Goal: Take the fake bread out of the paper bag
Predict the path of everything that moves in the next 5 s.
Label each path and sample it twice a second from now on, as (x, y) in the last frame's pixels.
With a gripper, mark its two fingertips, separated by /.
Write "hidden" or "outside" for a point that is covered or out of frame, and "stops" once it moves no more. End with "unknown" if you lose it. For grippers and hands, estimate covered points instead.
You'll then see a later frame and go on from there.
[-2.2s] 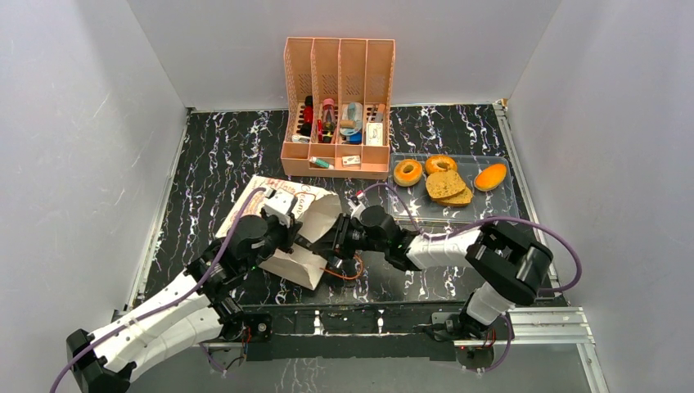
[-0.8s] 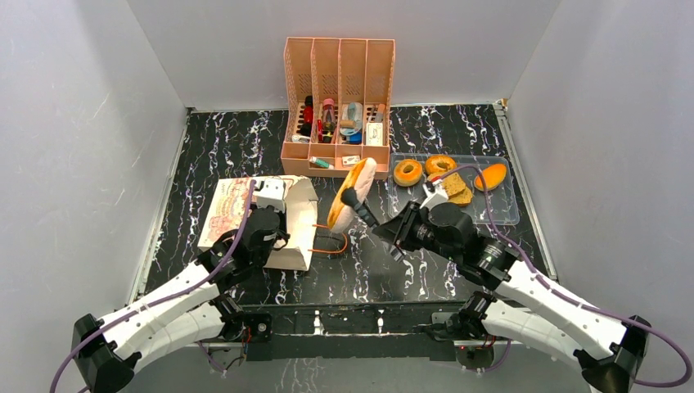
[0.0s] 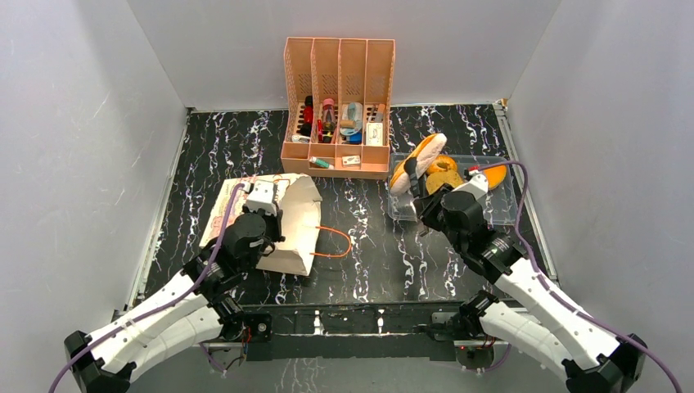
paper bag with orange handles: (264, 224) (264, 224) (265, 224) (266, 224) (266, 224) (266, 224) (266, 224) (266, 224) (266, 224) (306, 236) (314, 244)
long fake bread loaf: (418, 164) (422, 178) (427, 183) stops
black and metal tongs: (418, 196) (425, 203) (428, 208) (421, 220) (421, 220) (421, 220) (420, 219) (424, 219) (429, 217) (428, 212) (408, 221)
robot's left gripper: (280, 210)/(280, 210) (279, 210)/(279, 210) (281, 211)/(281, 211) (282, 211)/(282, 211) (282, 211)/(282, 211) (283, 211)/(283, 211) (284, 211)/(284, 211) (282, 210)/(282, 210) (282, 210)/(282, 210) (309, 229)/(309, 229) (310, 239)/(310, 239)
robot's right gripper: (417, 202)/(419, 203) (424, 208)/(426, 209) (426, 210)/(433, 216) (427, 210)/(433, 216) (423, 217)/(430, 223) (418, 215)/(424, 220) (418, 213)/(418, 213) (422, 213)/(422, 213) (427, 211)/(427, 212) (422, 203)/(422, 203) (399, 217)/(399, 217)

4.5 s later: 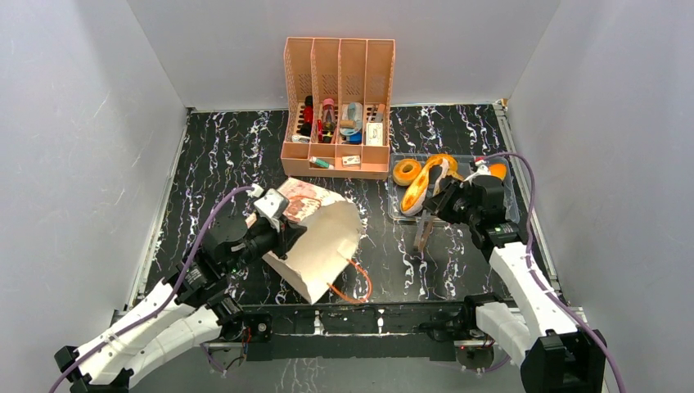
paper bag with orange handles: (308, 237) (315, 245) (316, 220) (298, 200) (287, 197) (291, 200) (295, 200) (298, 203) (299, 204) (292, 206) (291, 202)
black and metal tongs: (428, 212) (407, 221) (383, 228) (359, 230) (347, 226) stops
robot's left gripper: (306, 227)/(306, 227) (311, 239)/(311, 239) (300, 212)/(300, 212) (262, 188)/(262, 188) (263, 191)/(263, 191) (262, 195)/(262, 195) (268, 195)/(268, 195) (291, 195)/(292, 195) (283, 191)/(291, 187) (281, 196)/(281, 196) (303, 187)/(303, 187)
robot's right gripper: (423, 203)/(424, 203) (400, 216)/(401, 217) (368, 226)/(369, 226) (344, 231)/(345, 231) (333, 222)/(335, 222) (329, 222)/(342, 221) (328, 213)/(342, 213) (327, 208)/(341, 207) (324, 206)/(337, 206) (312, 205)/(325, 204) (315, 197)/(328, 196)

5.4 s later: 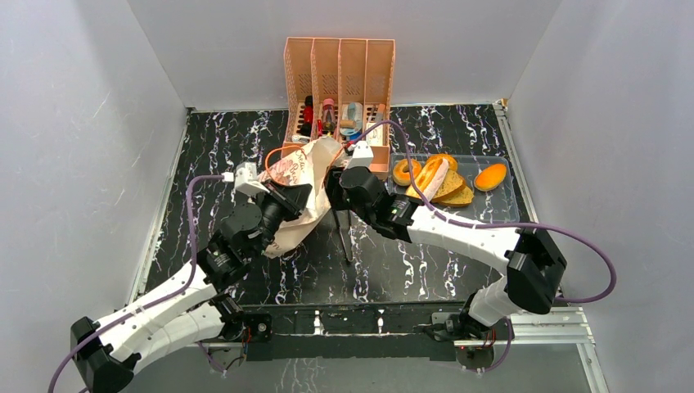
paper bag with orange handles: (299, 195) (296, 200) (292, 210) (284, 213) (275, 216) (273, 216) (280, 210) (289, 201) (297, 193) stops
robot's left gripper: (309, 185)/(309, 185) (287, 191)/(289, 190) (273, 206)/(280, 199) (257, 217)/(270, 203) (251, 223)/(265, 207) (249, 223)/(264, 208) (250, 223)/(264, 207) (247, 217)/(262, 202) (234, 203)/(251, 188) (210, 200)/(230, 184) (198, 199)/(220, 180)
robot's right gripper: (319, 190)/(332, 189) (319, 189)/(333, 188) (317, 186)/(330, 185) (311, 192)/(324, 190) (313, 186)/(327, 184) (293, 201)/(308, 196) (285, 203)/(298, 197) (297, 186)/(297, 186) (306, 180)/(306, 180) (325, 167)/(325, 167) (317, 166)/(317, 166)

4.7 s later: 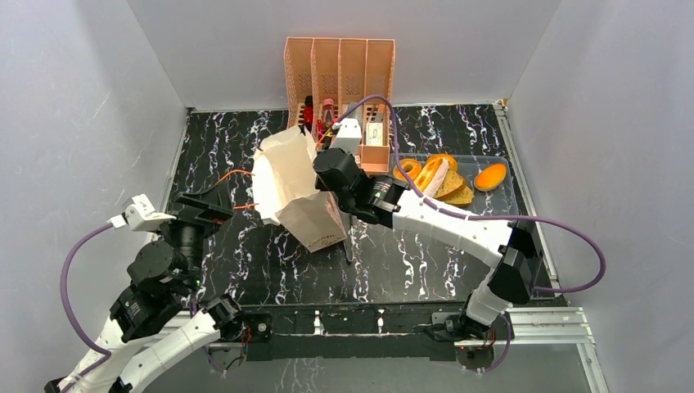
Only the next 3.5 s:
robot's left gripper: (200, 198)/(222, 181) (182, 200)/(204, 179) (175, 206)/(199, 183) (174, 206)/(198, 182) (197, 159)/(234, 141) (153, 73)/(186, 49) (180, 191)/(202, 171) unknown
robot's right gripper: (319, 166)/(319, 166) (312, 169)/(312, 169) (320, 176)/(334, 176) (322, 168)/(340, 167) (365, 128)/(397, 129) (450, 108)/(476, 117) (450, 134)/(480, 147) unknown

